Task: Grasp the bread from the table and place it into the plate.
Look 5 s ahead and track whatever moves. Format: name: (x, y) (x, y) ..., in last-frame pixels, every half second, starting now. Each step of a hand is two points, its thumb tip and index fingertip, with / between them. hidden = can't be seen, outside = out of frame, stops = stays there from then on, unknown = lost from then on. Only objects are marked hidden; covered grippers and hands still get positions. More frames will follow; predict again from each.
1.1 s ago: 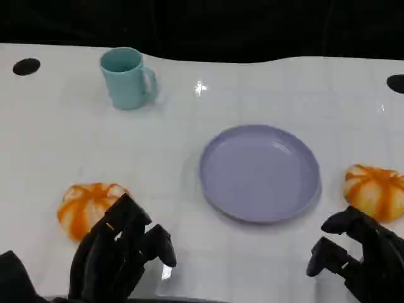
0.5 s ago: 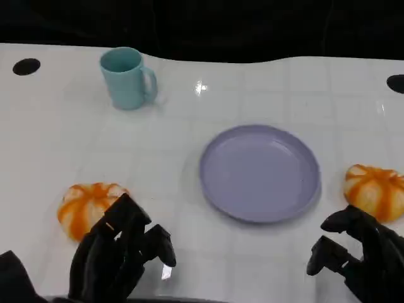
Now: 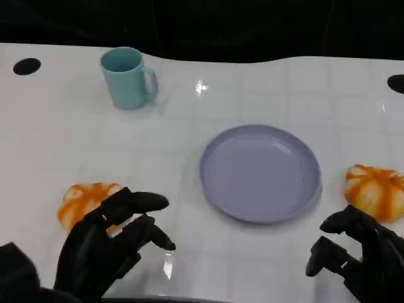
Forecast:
orange striped bread roll: (94, 211) (94, 211) (94, 211) (96, 210) (98, 209) (101, 205) (107, 196) (118, 180) (140, 147) (186, 132) (233, 118)
hand on the left: (174, 248)/(167, 203) (152, 251)/(165, 179) (109, 246)/(133, 170) (97, 239)/(121, 172) (95, 228)/(118, 178) (99, 218)/(117, 174) (108, 210)/(116, 178) (125, 201)/(123, 168) (153, 172)/(145, 135) (194, 160)/(192, 121) (235, 147)/(239, 106)

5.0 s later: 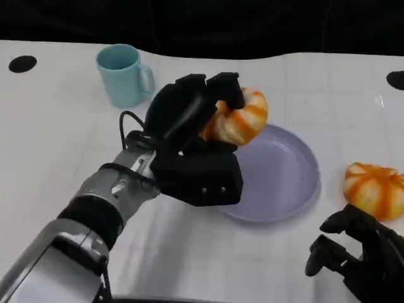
orange striped bread roll: (233, 118) (266, 138) (256, 155) (241, 169) (237, 173) stops
hand on the left: (235, 147)/(239, 106) (261, 164)/(273, 126) (252, 173)/(266, 146) (245, 175)/(268, 128) (249, 163)/(268, 116) (238, 148)/(250, 111) (212, 168)/(211, 134) (187, 213)/(165, 175) (178, 232)/(152, 193) (174, 245)/(147, 205) (169, 257)/(142, 217)

